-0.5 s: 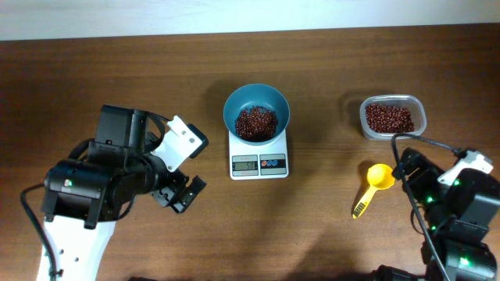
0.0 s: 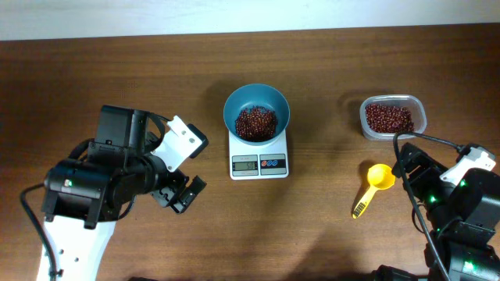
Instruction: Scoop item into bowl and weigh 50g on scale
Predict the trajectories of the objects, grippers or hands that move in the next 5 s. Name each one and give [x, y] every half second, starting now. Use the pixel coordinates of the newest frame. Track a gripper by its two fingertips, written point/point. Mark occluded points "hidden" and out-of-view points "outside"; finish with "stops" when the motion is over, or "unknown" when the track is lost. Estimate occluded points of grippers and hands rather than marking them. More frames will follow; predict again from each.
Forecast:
robot's left gripper: [172, 153]/[204, 185] [172, 153]/[204, 185] [172, 153]/[204, 185] [172, 153]/[204, 185] [172, 153]/[204, 185] [172, 153]/[204, 185] [172, 153]/[204, 185] [172, 153]/[204, 185] [165, 153]/[199, 186] [141, 174]/[186, 197] [138, 177]/[183, 192]
robot's right gripper: [407, 146]/[440, 170] [392, 146]/[432, 159] [374, 175]/[418, 177] [357, 176]/[399, 174] [351, 175]/[392, 173] [351, 169]/[391, 166] stops

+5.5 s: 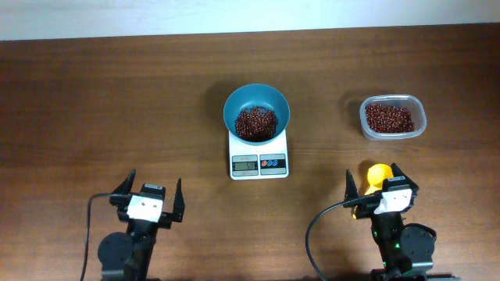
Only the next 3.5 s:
robot's left gripper: [135, 172]/[178, 180] [118, 178]/[162, 178] stops

